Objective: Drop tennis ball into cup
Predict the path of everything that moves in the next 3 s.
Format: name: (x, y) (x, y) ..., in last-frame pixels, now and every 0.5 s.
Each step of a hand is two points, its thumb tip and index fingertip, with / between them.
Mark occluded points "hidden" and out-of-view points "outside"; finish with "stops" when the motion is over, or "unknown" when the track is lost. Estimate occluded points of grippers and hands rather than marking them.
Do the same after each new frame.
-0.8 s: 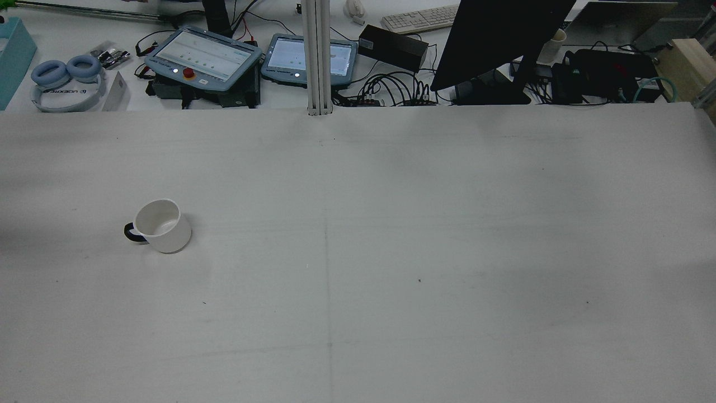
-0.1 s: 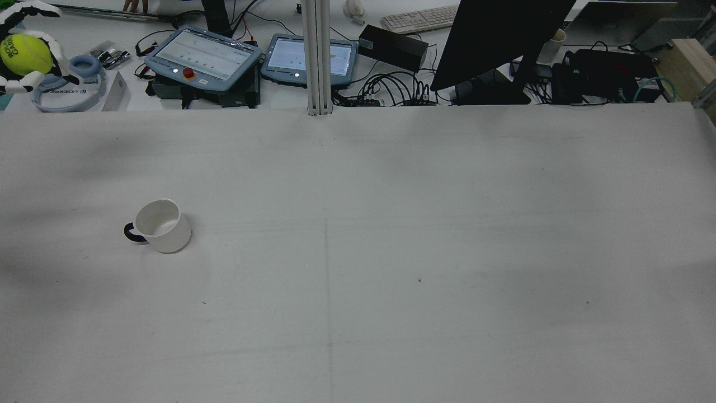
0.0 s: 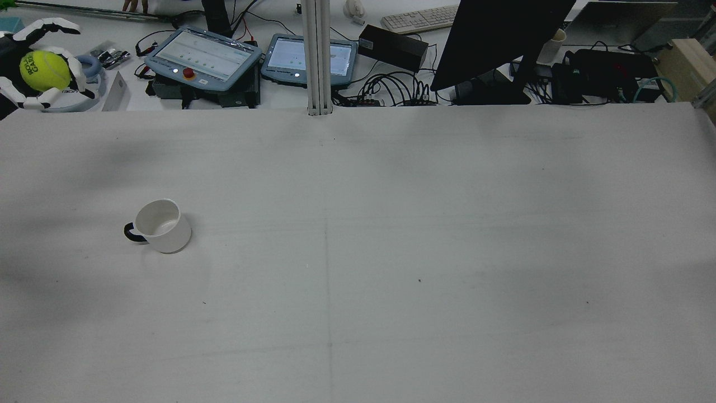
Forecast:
yellow tennis ball: (47, 71) (96, 124) (122, 153) (128, 172) (119, 179) (159, 216) (158, 221)
robot hand: (58, 92)/(81, 32) (104, 146)/(135, 89) (130, 173)/(162, 120) (142, 193)/(170, 126) (132, 197)/(160, 126) (137, 196)/(165, 131) (136, 196)/(164, 131)

